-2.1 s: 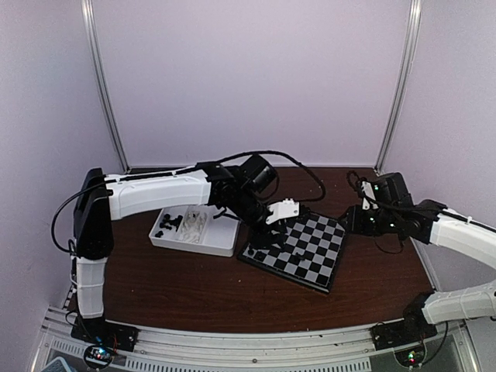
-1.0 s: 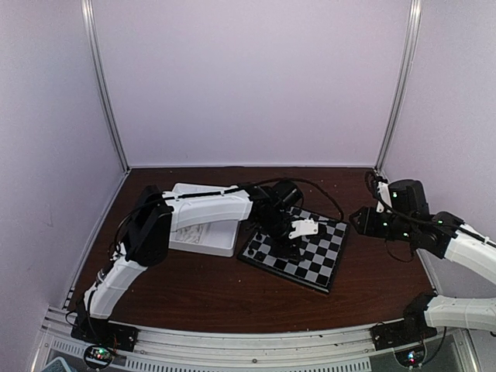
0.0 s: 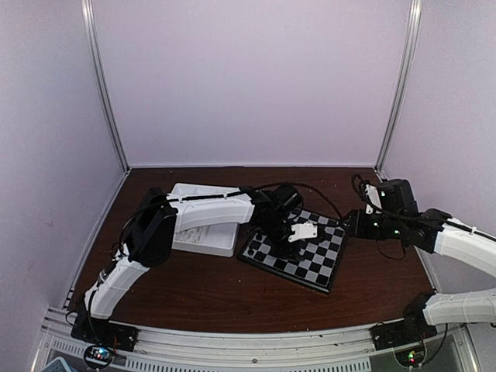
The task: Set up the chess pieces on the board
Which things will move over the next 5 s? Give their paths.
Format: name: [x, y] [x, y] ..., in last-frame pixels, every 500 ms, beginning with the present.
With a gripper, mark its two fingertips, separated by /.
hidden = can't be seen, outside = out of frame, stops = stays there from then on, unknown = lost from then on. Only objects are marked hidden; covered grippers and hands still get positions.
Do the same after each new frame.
black chess piece: [299, 257] [298, 255] [303, 243] [306, 234] [308, 230] [309, 226] [309, 220] [294, 228] [267, 230] [258, 238] [254, 244]
left gripper: [297, 258]/[300, 255] [296, 257]/[299, 254] [301, 244]/[303, 241] [304, 235]/[306, 232] [306, 232]/[307, 229] [303, 236]/[306, 230] [289, 234]/[293, 229] [242, 212]/[247, 207] [201, 205]/[206, 198] [191, 203]/[197, 196] [190, 203]/[195, 196]
right gripper: [339, 224]/[340, 219] [335, 230]/[337, 225] [325, 235]/[326, 229] [314, 236]/[316, 229] [306, 232]/[308, 227] [307, 228]/[308, 225] [309, 221]/[309, 218] [294, 229]/[293, 226] [268, 231]/[266, 229] [259, 238]/[256, 236] [256, 244]/[253, 242]

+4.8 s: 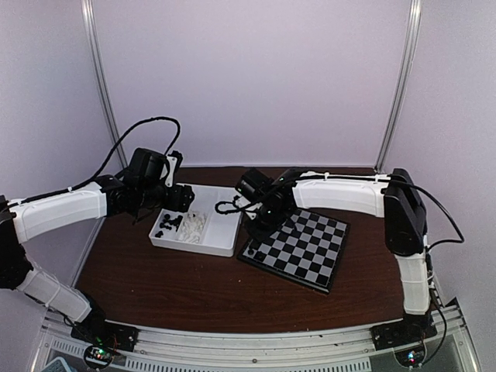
left gripper: [190, 203]/[195, 196] [190, 203]/[195, 196] [190, 203]/[195, 196] [190, 203]/[195, 196] [188, 204]/[194, 197] [187, 205]/[192, 198] [187, 206]/[192, 198] [187, 206]/[192, 198] [179, 211]/[185, 205] [169, 218]/[176, 214] [170, 220]/[177, 218]
right gripper: [257, 243]/[253, 241] [256, 244]/[252, 243] [256, 244]/[252, 243] [256, 245]/[252, 243] [256, 245]/[252, 243] [256, 245]/[252, 243] [256, 245]/[252, 242] [257, 246]/[251, 242] [262, 237]/[255, 233] [268, 226]/[261, 222] [271, 225]/[264, 221]

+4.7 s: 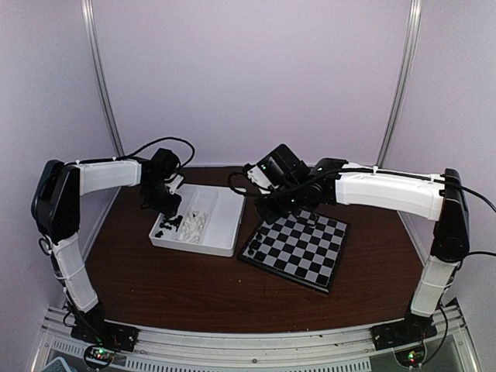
black chess piece: [175, 222] [174, 222] [174, 221] [172, 222] [171, 222] [171, 222] [171, 222] [171, 222] [171, 222] [176, 209] [196, 193]
left gripper: [169, 219]/[177, 216] [170, 221]/[178, 219] [171, 222]/[179, 221] [170, 220]/[178, 218] [170, 219]/[177, 215] [169, 223]/[177, 220] [169, 221]/[177, 217] [169, 223]/[175, 220] [169, 224]/[174, 223] [177, 208]/[181, 206] [197, 188]/[200, 185]
right gripper: [270, 225]/[263, 220] [271, 226]/[264, 221] [272, 226]/[265, 222] [272, 226]/[265, 222] [272, 226]/[265, 222] [272, 226]/[265, 222] [271, 226]/[264, 222] [271, 226]/[264, 222] [271, 226]/[264, 222] [266, 222]/[259, 216] [241, 203]/[237, 197]

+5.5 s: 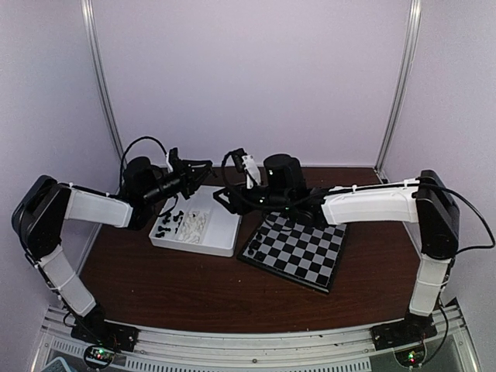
black chess piece: [213, 172] [215, 169] [215, 168] [215, 169] [215, 169] [217, 168] [240, 168] [274, 192] [299, 235] [304, 250] [302, 249]
left gripper: [212, 167]/[212, 163] [212, 163]/[212, 159] [213, 163]/[213, 159] [213, 165]/[213, 161] [212, 170]/[212, 161] [212, 177]/[211, 162] [198, 169]/[201, 158] [178, 163]/[184, 159] [169, 176]/[173, 171] stops
right gripper: [216, 198]/[213, 193] [221, 185]/[218, 179] [217, 176]/[215, 171] [215, 171]/[213, 167] [215, 170]/[214, 167] [218, 170]/[218, 167] [241, 170]/[241, 167] [276, 194]/[274, 191] [301, 235]/[298, 233] [305, 249]/[301, 248] [306, 243]/[299, 241]

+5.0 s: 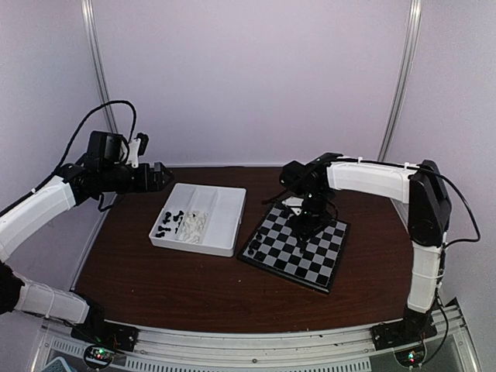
black chess piece: [302, 249] [302, 249] [302, 249] [302, 249] [293, 235] [277, 222] [268, 220] stops
left gripper: [170, 179]/[174, 174] [170, 180]/[174, 175] [170, 180]/[174, 175] [170, 180]/[174, 175] [170, 180]/[174, 175] [170, 179]/[174, 174] [170, 178]/[174, 174] [170, 178]/[174, 174] [170, 179]/[175, 174] [171, 181]/[175, 177] [171, 190]/[176, 185]
right gripper: [306, 243]/[298, 240] [308, 246]/[300, 243] [306, 246]/[300, 244] [305, 247]/[301, 245] [296, 234]/[292, 233] [279, 221]/[276, 220] [271, 219]/[267, 217] [269, 218]/[265, 217] [270, 219]/[266, 218] [272, 220]/[265, 217] [274, 214]/[267, 210]

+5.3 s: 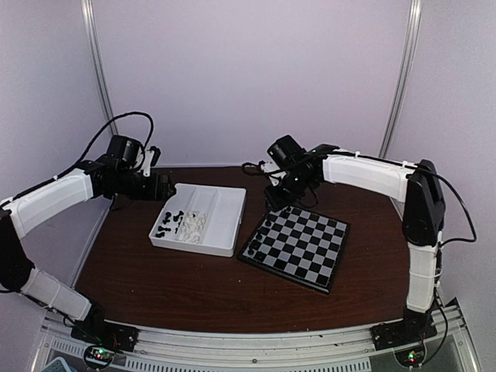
black chess piece: [178, 216] [178, 216] [178, 216] [178, 216] [178, 216] [183, 201] [202, 164] [230, 148] [237, 145] [240, 144] [242, 144]
left gripper: [171, 195]/[177, 190] [169, 206]/[176, 203] [170, 211]/[178, 209] [174, 215]/[182, 212] [177, 215]/[182, 213] [183, 200]/[187, 197] [203, 163]/[206, 159] [231, 145]/[232, 141] [237, 143]/[239, 139] [240, 143]/[242, 138] [242, 143]/[243, 138]
right gripper: [274, 212]/[267, 207] [277, 202]/[270, 196] [279, 206]/[272, 199] [279, 207]/[271, 199] [279, 207]/[271, 199] [274, 203]/[267, 196] [258, 188]/[253, 183] [242, 162]/[239, 156] [239, 156]/[238, 150] [238, 151]/[240, 146] [238, 150]/[240, 144]

